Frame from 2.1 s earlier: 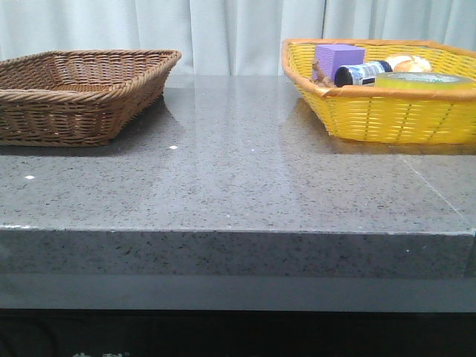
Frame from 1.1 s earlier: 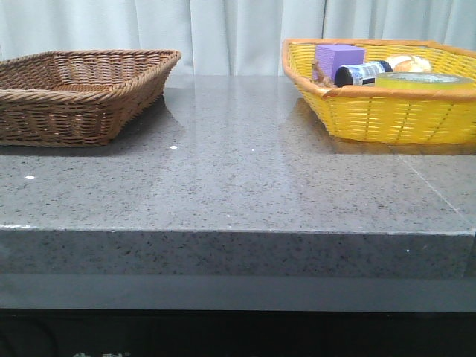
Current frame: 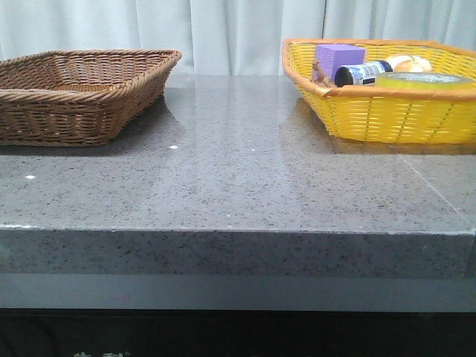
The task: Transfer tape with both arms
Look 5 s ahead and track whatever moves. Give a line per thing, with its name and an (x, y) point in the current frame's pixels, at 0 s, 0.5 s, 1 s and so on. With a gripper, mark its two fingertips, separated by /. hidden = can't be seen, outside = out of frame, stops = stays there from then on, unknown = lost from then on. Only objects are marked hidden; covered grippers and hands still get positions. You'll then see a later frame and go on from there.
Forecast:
yellow tape roll: (424, 95) (424, 95) (424, 95) (424, 95) (424, 95) (424, 95) (423, 93) hidden hidden (228, 103) (226, 127)
robot's right gripper: outside outside outside outside (448, 30)/outside (435, 87)/(475, 93) (444, 85)/(461, 88) (454, 51)/(471, 54) outside (254, 53)/(272, 55) (250, 117)/(268, 116)

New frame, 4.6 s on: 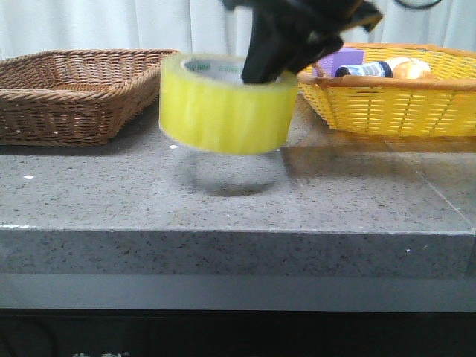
yellow tape roll: (228, 103) (225, 134) (224, 152) (224, 152) (224, 152) (224, 152) (224, 152) (224, 152) (226, 153) (231, 155) (230, 155)
robot's left gripper: outside outside outside outside outside outside (13, 39)/(76, 24) (129, 100)/(190, 87) (155, 130)/(211, 121) (173, 130)/(193, 127) (175, 130)/(191, 127)
robot's right gripper: (253, 77)/(271, 78) (249, 116)/(268, 116) (245, 10)/(257, 12) outside outside stops

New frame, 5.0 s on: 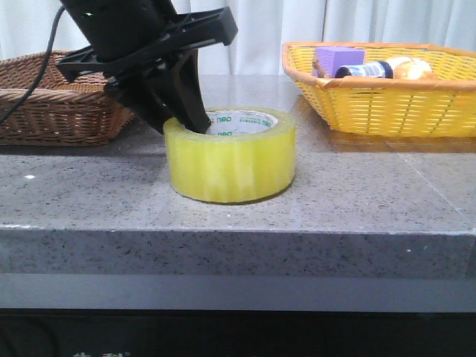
yellow tape roll: (230, 155) (219, 85) (209, 16) (104, 9) (59, 54) (65, 88) stops
robot's left gripper: (175, 130)/(191, 127) (180, 104)/(194, 101) outside outside (14, 58)/(27, 57) (17, 67)/(34, 66) (7, 43)/(19, 42) (5, 2)/(5, 2) outside outside outside

